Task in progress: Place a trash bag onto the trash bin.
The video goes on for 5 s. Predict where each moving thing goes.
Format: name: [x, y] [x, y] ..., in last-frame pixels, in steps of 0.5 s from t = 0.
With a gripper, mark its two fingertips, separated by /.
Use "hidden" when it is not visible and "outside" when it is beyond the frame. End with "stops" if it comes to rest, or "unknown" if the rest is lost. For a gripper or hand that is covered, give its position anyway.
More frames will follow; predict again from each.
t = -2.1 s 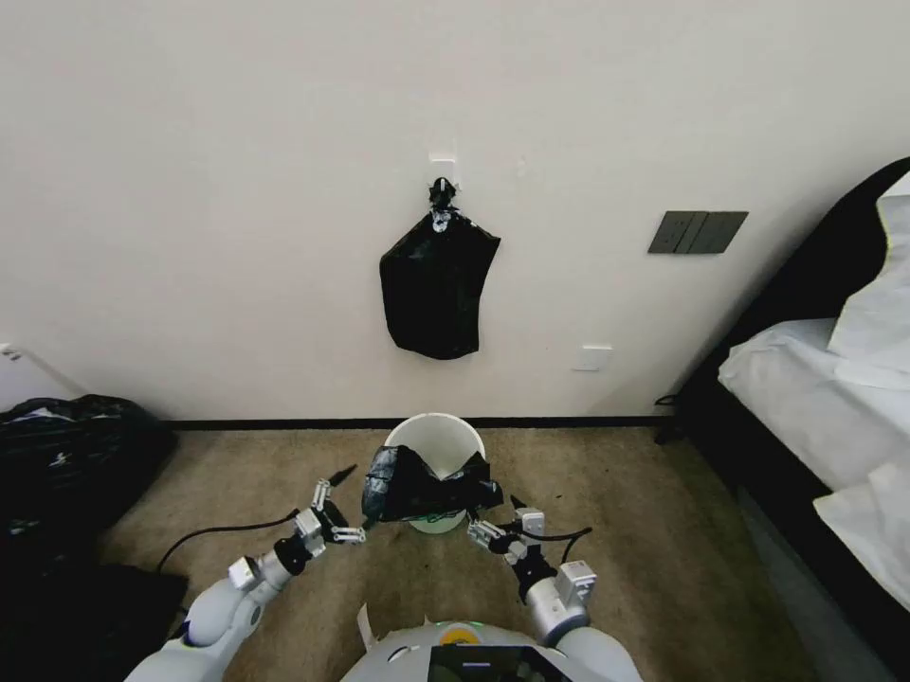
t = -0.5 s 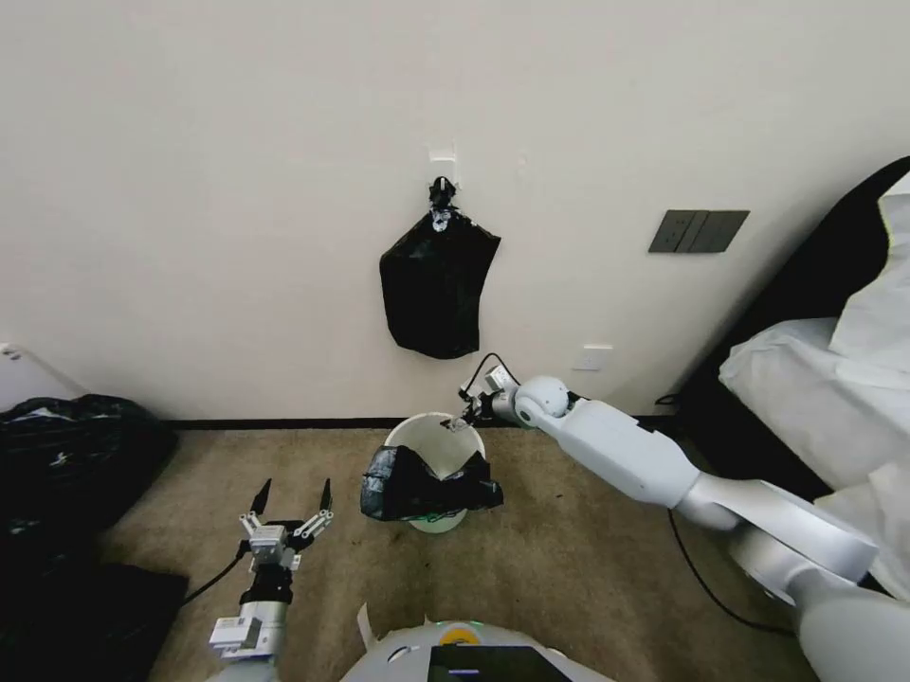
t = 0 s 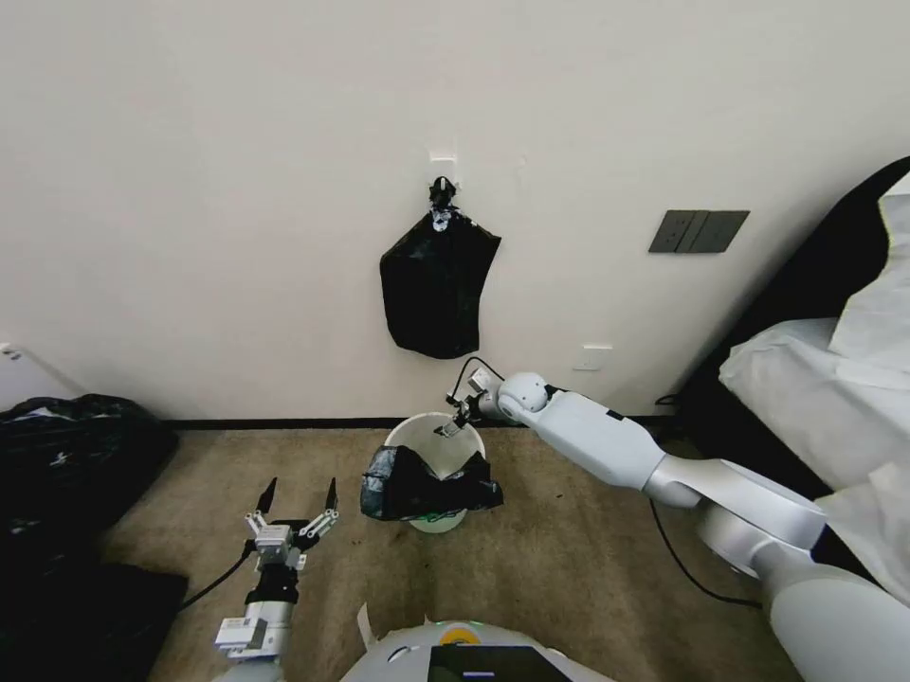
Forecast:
black trash bag: [425, 487] [425, 487] [409, 482] [409, 475] [421, 465] [432, 456] [426, 462] [417, 476] [416, 482] [421, 486] [428, 480]
pale green trash bin: [435, 472] [435, 472] [427, 470] [433, 465] [448, 458] [463, 452] [463, 464] [453, 477] [452, 479] [456, 480] [464, 482]
robot's left gripper: [276, 480]/[333, 479] [274, 479]/[332, 478] [277, 479]/[334, 478] [279, 473]/[336, 472] [278, 467]/[334, 465] [278, 462]/[334, 460] [281, 463]/[337, 461] [281, 464]/[336, 462] [283, 466]/[338, 463] stops
robot's right gripper: [454, 406]/[434, 430] [454, 411]/[441, 427] [443, 426]/[441, 428] [450, 424]/[449, 425] [473, 412]/[471, 413] [498, 423]/[497, 423] [502, 447]/[501, 447] [492, 464]/[491, 464] [493, 463]/[491, 462] [500, 459]/[493, 457] [521, 441]/[491, 437]

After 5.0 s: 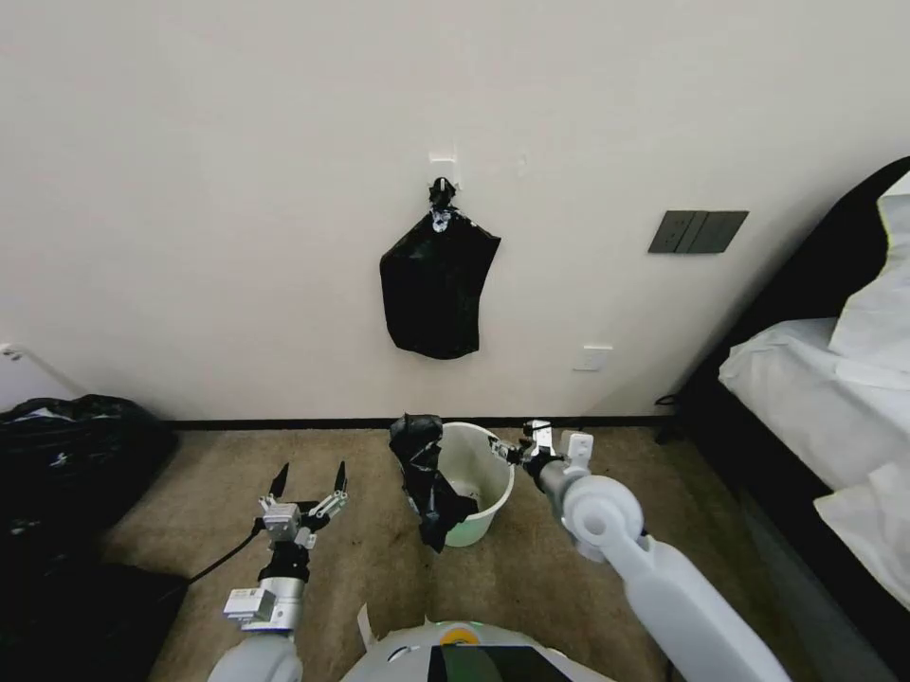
black trash bag: [428, 480] [428, 480] [429, 480] [429, 479] [433, 478] [436, 477] [437, 477] [437, 477] [433, 479] [427, 482] [419, 460]
pale green trash bin: [464, 482] [459, 482] [459, 482] [459, 482] [459, 482] [459, 482] [459, 482] [459, 482] [457, 482] [452, 489] [437, 473]
robot's left gripper: [288, 465]/[342, 462] [297, 474]/[351, 471] [305, 479]/[357, 476] [308, 481]/[360, 477] [327, 474]/[377, 473] [377, 473]/[423, 477] [385, 472]/[428, 472] [394, 474]/[434, 469] [403, 480]/[423, 477] [405, 478]/[407, 478] [387, 460]/[389, 459]
robot's right gripper: [521, 441]/[491, 437] [468, 439]/[430, 458] [435, 454]/[403, 475] [425, 460]/[412, 469] [429, 457]/[427, 458] [440, 455]/[438, 456] [438, 457]/[436, 458] [437, 457]/[435, 458] [436, 456]/[434, 457] [437, 459]/[435, 460] [455, 447]/[453, 448]

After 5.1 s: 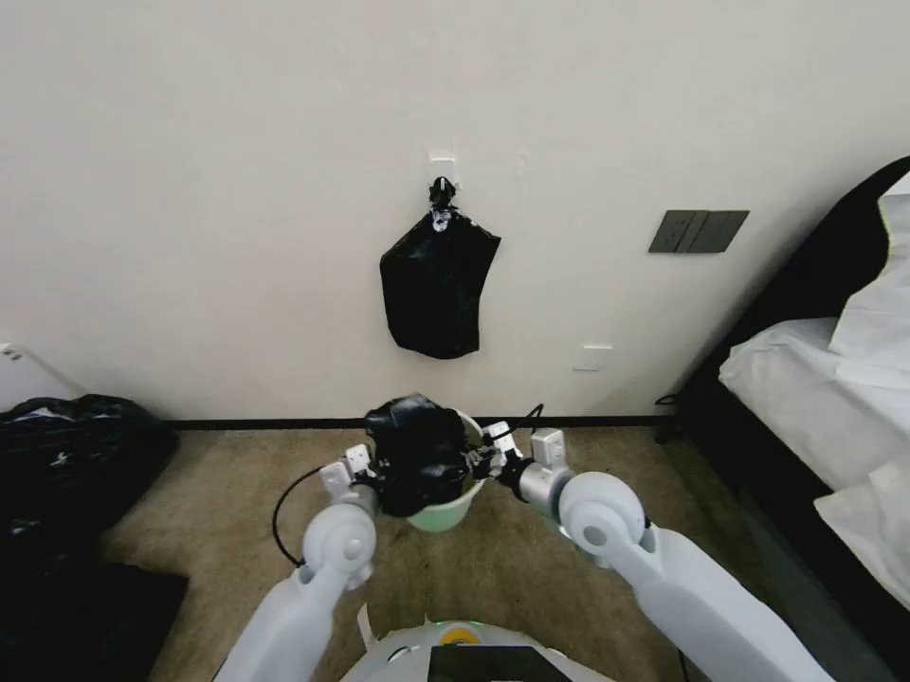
black trash bag: [418, 455] [420, 458] [420, 460] [417, 457] [432, 480] [446, 497] [448, 499] [451, 500] [455, 492] stops
pale green trash bin: [434, 469] [427, 470] [422, 470] [421, 469] [428, 483] [441, 499] [441, 500] [445, 507] [446, 507] [446, 497] [448, 494]
robot's left gripper: [382, 455]/[384, 455] [369, 459]/[371, 458] [367, 465]/[369, 464] [364, 457]/[366, 457] [377, 464]/[379, 463] [389, 470]/[391, 470] [391, 471]/[393, 471] [395, 471]/[397, 471] [397, 460]/[399, 460] [398, 445]/[400, 446] [399, 445]/[401, 446]
robot's right gripper: [462, 444]/[460, 445] [486, 441]/[484, 442] [495, 448]/[492, 449] [504, 439]/[478, 454] [488, 408]/[450, 448] [462, 419]/[430, 460] [454, 433]/[440, 451] [454, 428]/[452, 430] [482, 414]/[480, 416] [502, 422]/[500, 423] [504, 431]/[498, 433]

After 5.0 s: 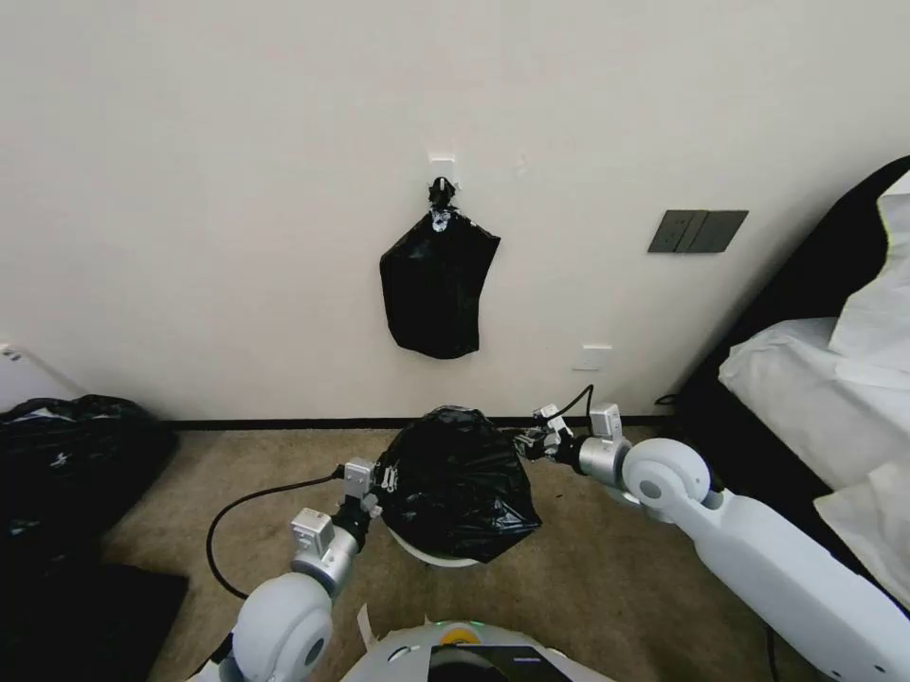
black trash bag: [456, 487] [448, 478] [439, 470] [435, 466] [434, 465] [432, 460] [428, 451] stops
pale green trash bin: [448, 494] [440, 485] [433, 476] [429, 471] [428, 469] [426, 464] [423, 456] stops
robot's left gripper: [399, 445]/[401, 446] [385, 446]/[386, 446] [377, 446]/[378, 446] [375, 445]/[377, 445] [375, 444]/[376, 444] [373, 442]/[375, 441] [370, 435]/[372, 435] [365, 436]/[367, 435] [370, 437]/[372, 436] stops
robot's right gripper: [504, 431]/[498, 433] [528, 417]/[504, 424] [534, 429]/[503, 434] [517, 451]/[489, 454] [503, 455]/[492, 457] [498, 457]/[496, 457] [504, 460]/[502, 460] [519, 442]/[511, 438] [512, 447]/[494, 438] [498, 443]/[491, 439] [494, 444]/[493, 443]

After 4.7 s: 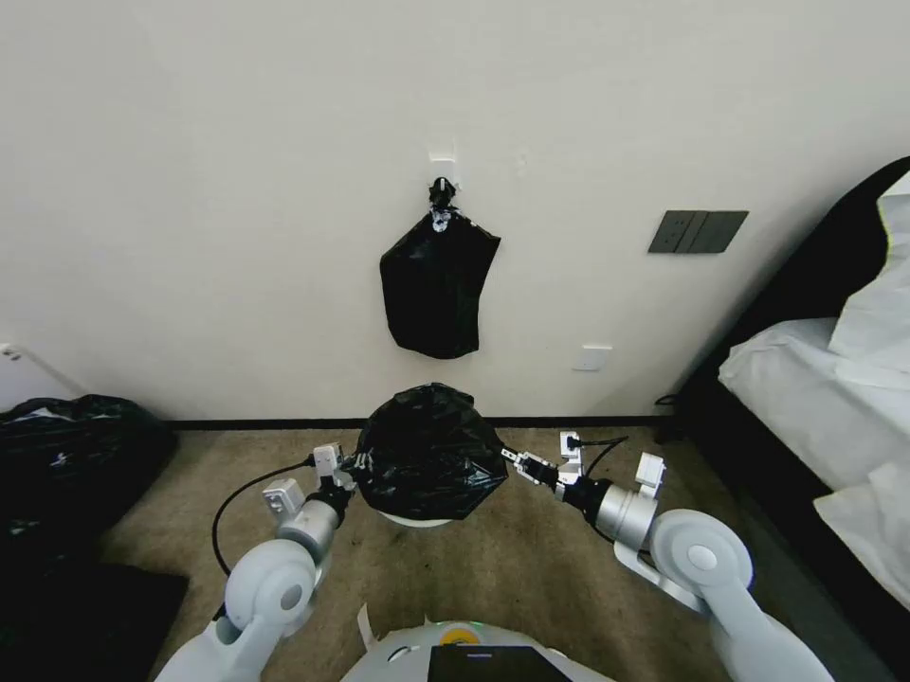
black trash bag: [429, 453] [428, 450] [426, 447] [425, 444] [426, 441] [427, 442] [425, 440] [423, 438] [417, 436] [414, 425] [437, 448]
pale green trash bin: [425, 459] [424, 455] [422, 451] [421, 446] [422, 444] [422, 445] [421, 442] [419, 440] [416, 438] [412, 427] [433, 450]
robot's left gripper: [373, 440]/[374, 439] [372, 436]/[374, 436] [372, 434]/[373, 434] [368, 432]/[369, 431] [369, 429]/[370, 429] [370, 431]/[372, 430] [369, 430]/[370, 430] [367, 426]/[368, 425] [367, 426]/[368, 426] [361, 418]/[363, 417] [386, 434]/[388, 434]
robot's right gripper: [495, 444]/[493, 443] [497, 442]/[496, 441] [501, 446]/[501, 446] [513, 442]/[509, 438] [507, 460]/[491, 449] [492, 462]/[484, 458] [489, 465]/[487, 464] [488, 475]/[487, 475] [483, 477]/[482, 477] [513, 464]/[497, 466] [495, 463]/[459, 486]

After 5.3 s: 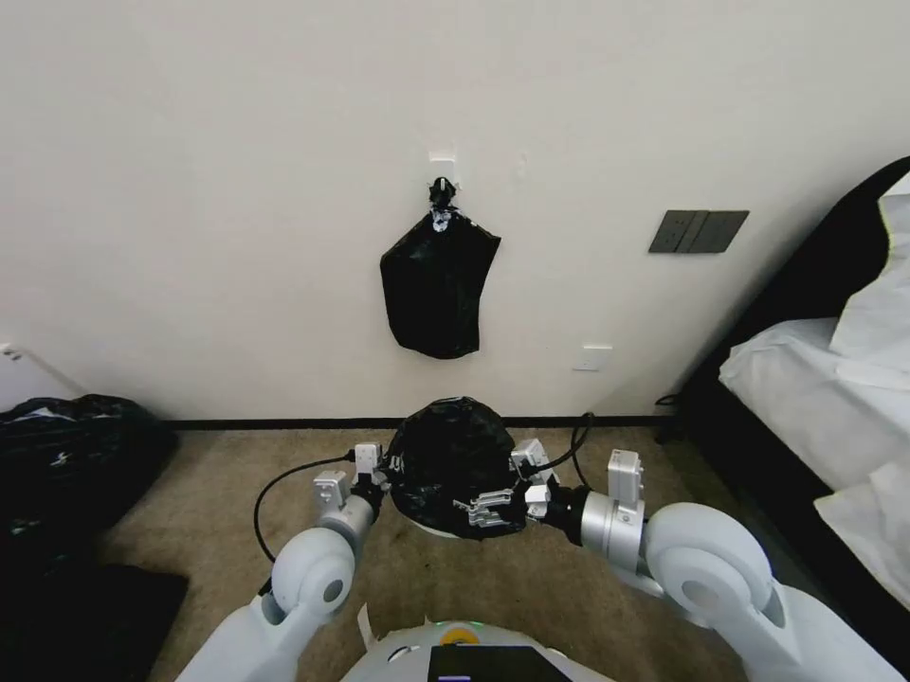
black trash bag: [455, 469] [455, 467] [454, 466] [451, 463] [448, 460] [445, 456] [437, 456] [430, 456] [424, 454] [418, 452] [412, 450]
pale green trash bin: [451, 470] [451, 468] [450, 466] [448, 463] [447, 460] [445, 456] [440, 455] [435, 453] [428, 450] [421, 447] [415, 445]
robot's left gripper: [402, 443]/[404, 443] [402, 441]/[404, 441] [401, 440]/[402, 440] [401, 440]/[403, 440] [394, 435]/[395, 435] [393, 435]/[394, 434] [390, 428]/[391, 428] [381, 448]/[382, 448] [374, 443]/[375, 443] [362, 430]/[363, 430] [367, 435]/[368, 434]
robot's right gripper: [477, 456]/[442, 488] [495, 468]/[463, 498] [480, 484]/[461, 503] [468, 497]/[466, 499] [468, 494]/[466, 496] [458, 503]/[456, 506] [457, 527]/[457, 527] [479, 508]/[479, 508] [478, 507]/[472, 515] [496, 487]/[469, 514] [487, 470]/[461, 492]

